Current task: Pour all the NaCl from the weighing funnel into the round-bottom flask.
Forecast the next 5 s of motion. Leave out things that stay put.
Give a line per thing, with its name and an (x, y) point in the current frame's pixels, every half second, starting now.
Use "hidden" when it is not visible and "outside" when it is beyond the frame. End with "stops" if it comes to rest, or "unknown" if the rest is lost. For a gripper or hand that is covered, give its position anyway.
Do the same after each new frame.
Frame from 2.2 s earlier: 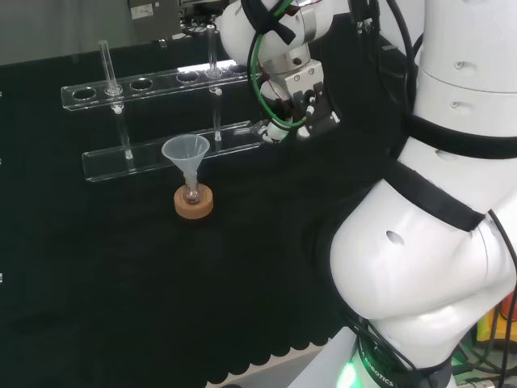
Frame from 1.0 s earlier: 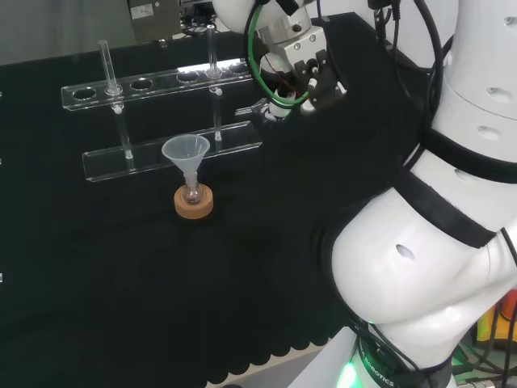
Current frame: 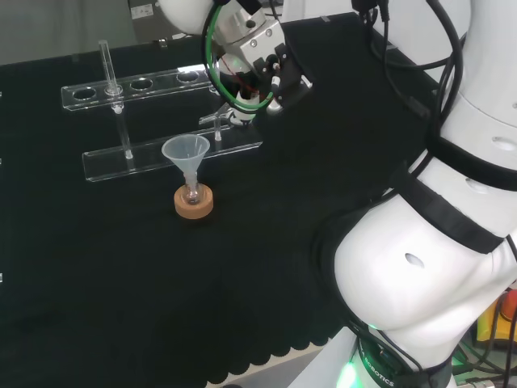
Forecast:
clear glass weighing funnel: (225, 113) (223, 121) (222, 121) (220, 124) (217, 129) (214, 129) (212, 130) stops
robot's hand: (239, 113) (237, 120) (235, 119) (235, 123) (232, 123) (231, 122) (228, 120) (228, 118) (227, 117) (227, 115) (227, 112)

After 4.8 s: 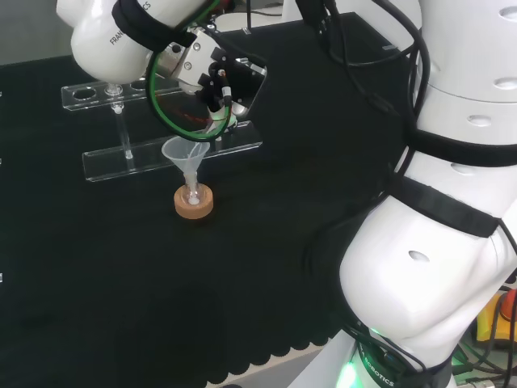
clear glass weighing funnel: (210, 129) (209, 130) (207, 131) (206, 131) (205, 131) (204, 131) (203, 132) stops
robot's hand: (227, 113) (227, 113) (222, 113) (217, 114) (219, 110) (215, 108) (212, 110) (212, 109) (210, 107) stops

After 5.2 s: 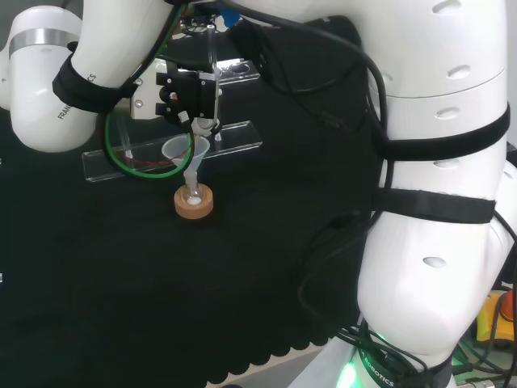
clear glass weighing funnel: (200, 134) (202, 126) (204, 117) (202, 112) (204, 103) (212, 92) (186, 116) (210, 103) (262, 91) (259, 95) (229, 98)
robot's hand: (209, 106) (211, 105) (215, 98) (217, 96) (220, 91) (226, 80) (202, 103) (223, 96) (283, 86) (274, 92) (243, 94)

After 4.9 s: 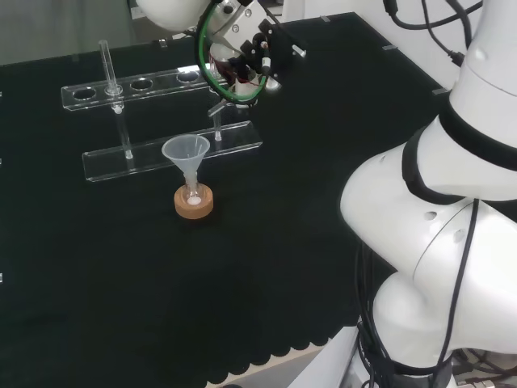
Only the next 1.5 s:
clear glass weighing funnel: (230, 99) (226, 95) (229, 97) (249, 103)
robot's hand: (246, 95) (242, 93) (244, 97) (263, 101)

